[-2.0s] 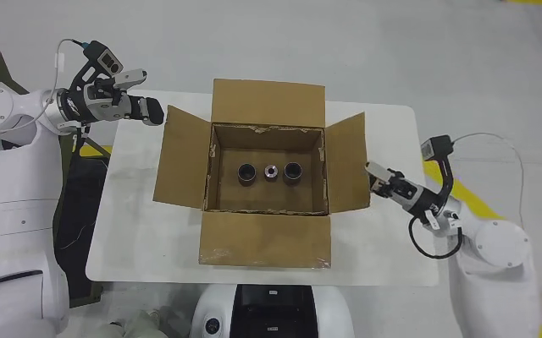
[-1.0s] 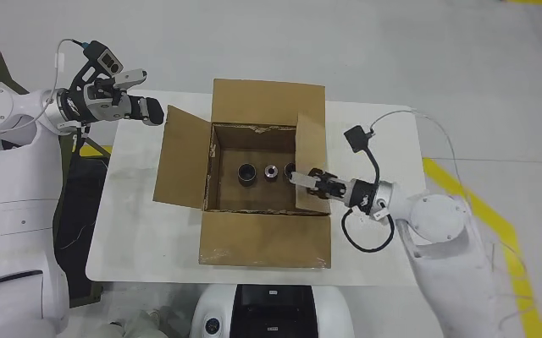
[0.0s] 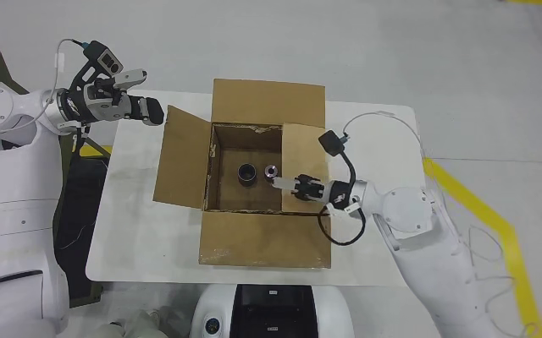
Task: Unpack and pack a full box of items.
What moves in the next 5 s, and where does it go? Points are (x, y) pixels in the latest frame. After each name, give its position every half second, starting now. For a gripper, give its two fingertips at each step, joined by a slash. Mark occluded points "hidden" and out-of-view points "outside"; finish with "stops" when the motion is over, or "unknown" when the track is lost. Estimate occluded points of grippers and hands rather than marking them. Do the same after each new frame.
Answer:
robot's left gripper: (168, 110)/(141, 72) (168, 110)/(141, 72) (168, 110)/(141, 72) (168, 110)/(141, 72) (164, 108)/(135, 68) (171, 122)/(155, 87) (190, 120)/(172, 82) (220, 125)/(210, 88) (245, 144)/(255, 117) (238, 151)/(256, 127) (224, 127)/(232, 93)
robot's right gripper: (273, 181)/(296, 185) (320, 170)/(333, 178) (355, 174)/(359, 181) stops

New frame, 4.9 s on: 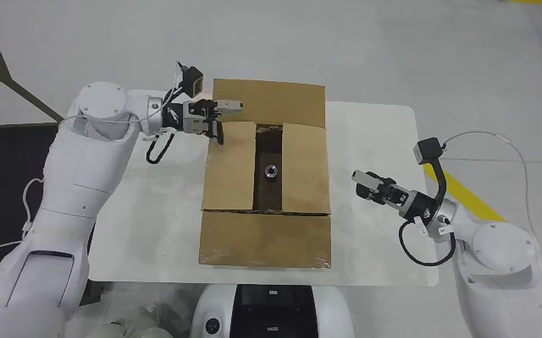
robot's left gripper: (229, 135)/(240, 103) (201, 102)/(206, 64) (197, 88)/(207, 54) (218, 94)/(226, 56) (228, 93)/(226, 50) (232, 101)/(220, 57) (234, 115)/(224, 75) (230, 128)/(224, 92) (227, 148)/(225, 113) (220, 149)/(223, 118) (219, 148)/(222, 118)

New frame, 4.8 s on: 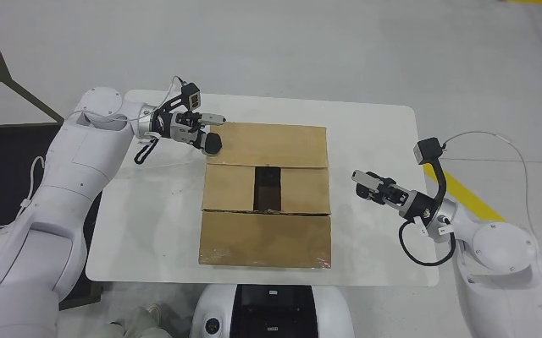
robot's right gripper: (354, 174)/(359, 181) (354, 174)/(359, 181) (354, 190)/(354, 201) (329, 226)/(342, 230) (308, 244)/(319, 250) (311, 241)/(314, 244) (320, 226)/(321, 225) (314, 187)/(319, 194) (311, 161)/(318, 177) (317, 145)/(322, 167) (315, 147)/(322, 170)

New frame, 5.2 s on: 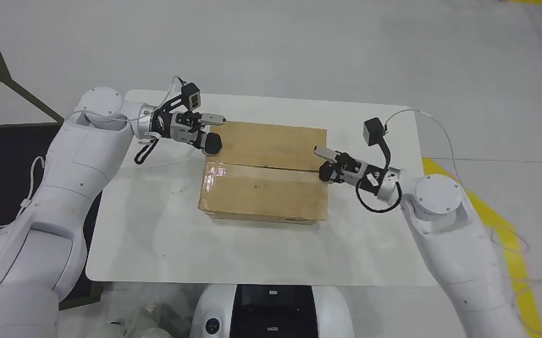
robot's left gripper: (219, 148)/(222, 118) (219, 148)/(222, 118) (219, 148)/(222, 118) (220, 146)/(223, 117) (202, 138)/(186, 107) (174, 141)/(136, 115) (167, 148)/(131, 123) (165, 144)/(127, 118) (154, 169)/(106, 160) (175, 184)/(145, 169) (187, 176)/(166, 160)

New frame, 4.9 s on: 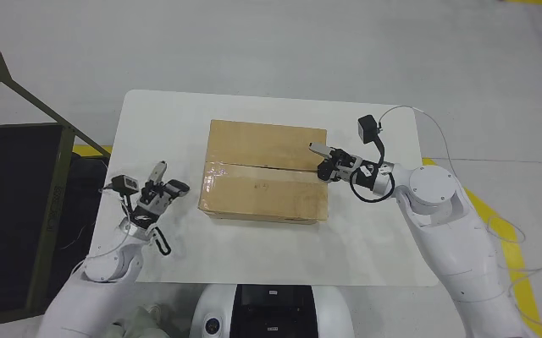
robot's left gripper: (184, 178)/(161, 163) (187, 167)/(169, 150) (185, 155)/(164, 144) (187, 146)/(162, 143) (214, 144)/(198, 145) (244, 150)/(239, 160) (279, 170)/(287, 187) (269, 173)/(270, 193) (196, 140)/(167, 146) (146, 127)/(111, 115) (132, 121)/(99, 101)

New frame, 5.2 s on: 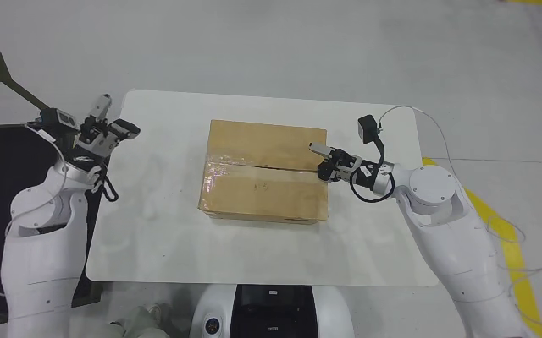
robot's right gripper: (311, 144)/(320, 170) (311, 144)/(320, 170) (310, 137)/(318, 162) (266, 130)/(282, 156) (248, 128)/(267, 153) (236, 125)/(256, 150) (183, 117)/(217, 142) (164, 130)/(205, 153) (172, 129)/(213, 155) (189, 138)/(227, 164) (230, 138)/(261, 167)

